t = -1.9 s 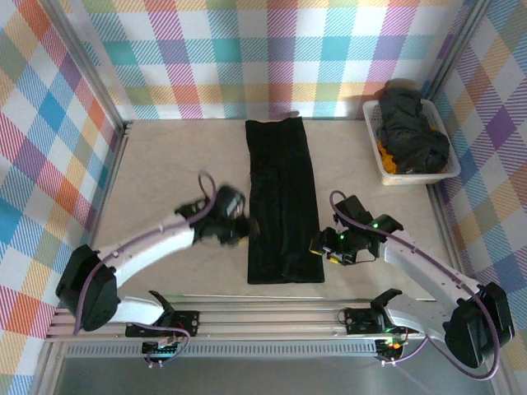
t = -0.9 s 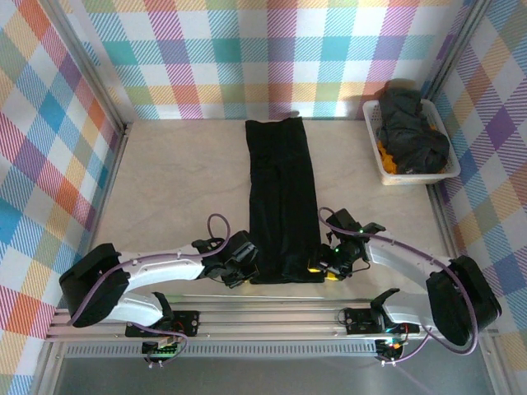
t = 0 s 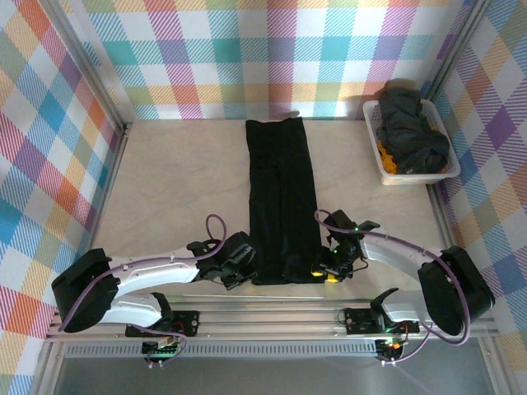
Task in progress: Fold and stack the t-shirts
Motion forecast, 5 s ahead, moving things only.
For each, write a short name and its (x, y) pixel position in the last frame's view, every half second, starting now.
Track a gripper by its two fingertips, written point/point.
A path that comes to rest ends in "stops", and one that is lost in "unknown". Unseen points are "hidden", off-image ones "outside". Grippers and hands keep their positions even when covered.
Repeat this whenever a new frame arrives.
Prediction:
black t-shirt: (282, 204) (281, 199) (280, 194) (279, 189) (279, 183) (279, 176) (279, 174) (279, 173) (278, 171) (278, 167) (277, 196)
robot's left gripper: (252, 276)/(252, 276) (251, 278)/(251, 278) (250, 282)/(250, 282) (251, 239)/(251, 239) (250, 188)/(250, 188) (248, 178)/(254, 173) (243, 217)/(252, 208) (249, 229)/(256, 221) (255, 220)/(256, 219) (254, 177)/(254, 177) (252, 230)/(252, 230)
robot's right gripper: (315, 274)/(325, 278) (317, 273)/(317, 273) (319, 277)/(319, 277) (316, 237)/(316, 237) (311, 187)/(311, 187) (302, 169)/(310, 175) (313, 192)/(325, 200) (312, 215)/(322, 223) (310, 215)/(314, 218) (311, 177)/(311, 177) (309, 220)/(309, 220)

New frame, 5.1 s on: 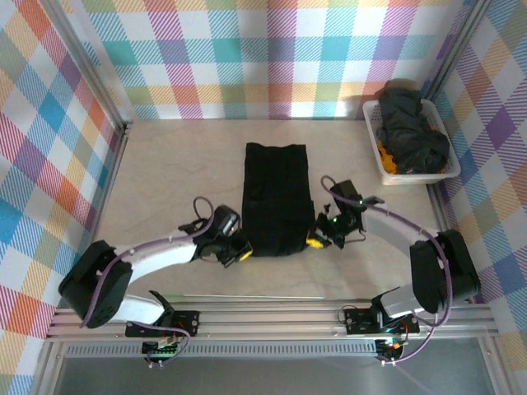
black t-shirt: (277, 202) (273, 216) (272, 208) (269, 189) (268, 185) (268, 185) (268, 185) (255, 175) (182, 155) (173, 145) (167, 140)
robot's left gripper: (249, 252)/(249, 252) (246, 271)/(246, 271) (244, 252)/(245, 252) (239, 198)/(239, 198) (233, 160)/(243, 145) (263, 221)/(277, 204) (278, 215)/(283, 195) (263, 191)/(263, 191) (190, 168)/(190, 167) (174, 155)/(174, 154) (160, 171)/(168, 145)
robot's right gripper: (309, 241)/(309, 241) (311, 261)/(311, 261) (312, 247)/(312, 247) (307, 185)/(308, 185) (296, 140)/(304, 148) (308, 174)/(318, 181) (310, 190)/(318, 196) (309, 189)/(317, 196) (308, 187)/(316, 194) (304, 183)/(313, 190) (311, 172)/(326, 182)

